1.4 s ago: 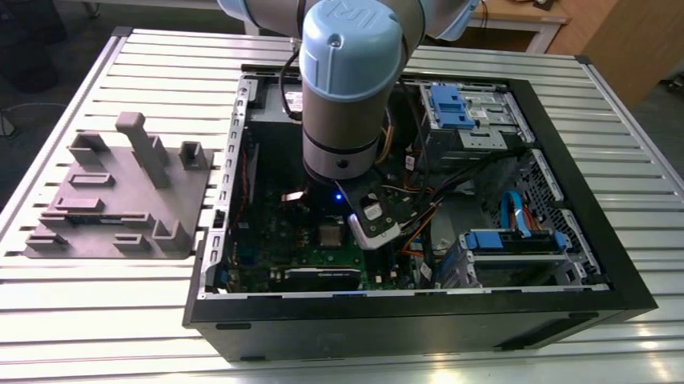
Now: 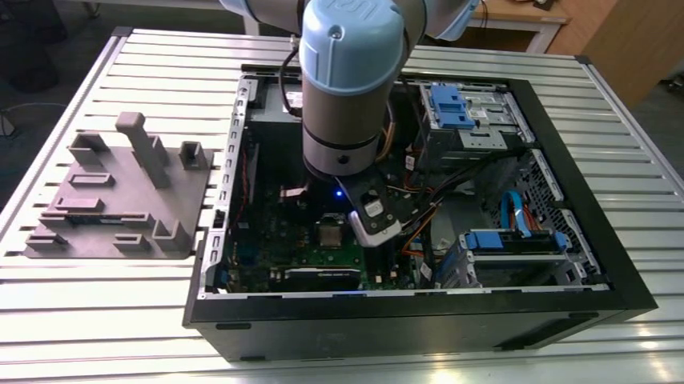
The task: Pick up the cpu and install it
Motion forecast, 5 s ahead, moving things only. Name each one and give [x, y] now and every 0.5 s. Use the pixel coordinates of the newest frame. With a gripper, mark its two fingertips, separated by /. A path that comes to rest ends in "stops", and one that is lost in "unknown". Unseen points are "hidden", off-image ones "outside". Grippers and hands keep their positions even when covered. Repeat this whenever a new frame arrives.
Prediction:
gripper: [351, 236]/[317, 236] [347, 235]/[322, 235] [341, 235]/[328, 236] [339, 235]/[330, 235] [339, 234]/[330, 234] stops

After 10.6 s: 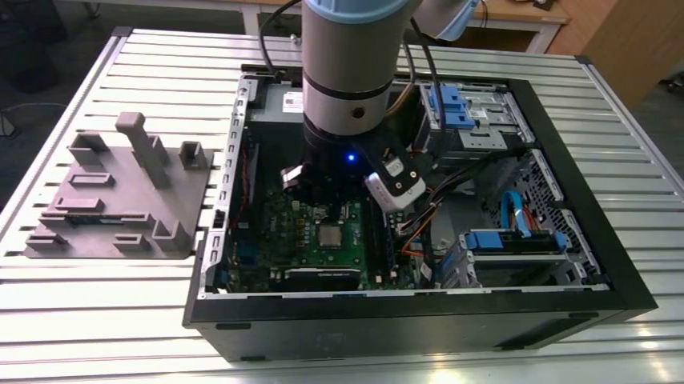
gripper: [336, 217]/[336, 217] [336, 217]/[336, 217] [336, 217]/[336, 217] [336, 217]/[336, 217] [336, 217]/[336, 217] [338, 216]/[338, 216] [339, 211]/[339, 211] [338, 208]/[338, 208] [339, 208]/[339, 208] [346, 207]/[346, 207] [348, 207]/[348, 207]

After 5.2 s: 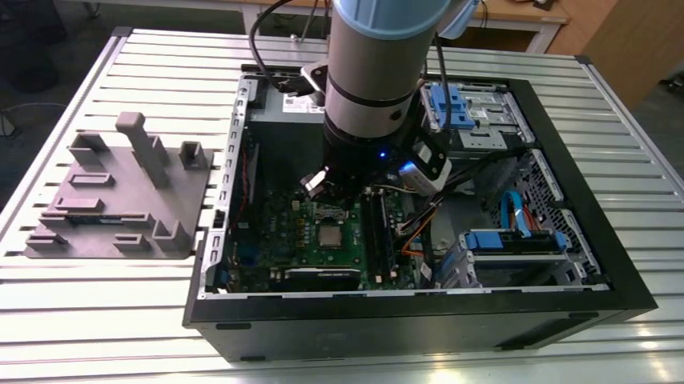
gripper: [348, 207]/[348, 207] [348, 207]/[348, 207] [348, 207]/[348, 207] [347, 207]/[347, 207] [347, 207]/[347, 207] [347, 207]/[347, 207] [347, 207]/[347, 207] [346, 207]/[346, 207] [351, 205]/[351, 205] [356, 201]/[356, 201] [360, 194]/[360, 194]

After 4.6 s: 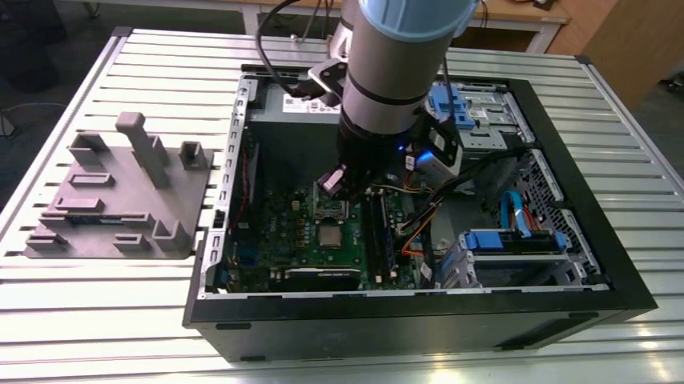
gripper: [357, 200]/[356, 200] [360, 192]/[360, 192] [362, 188]/[362, 189] stops

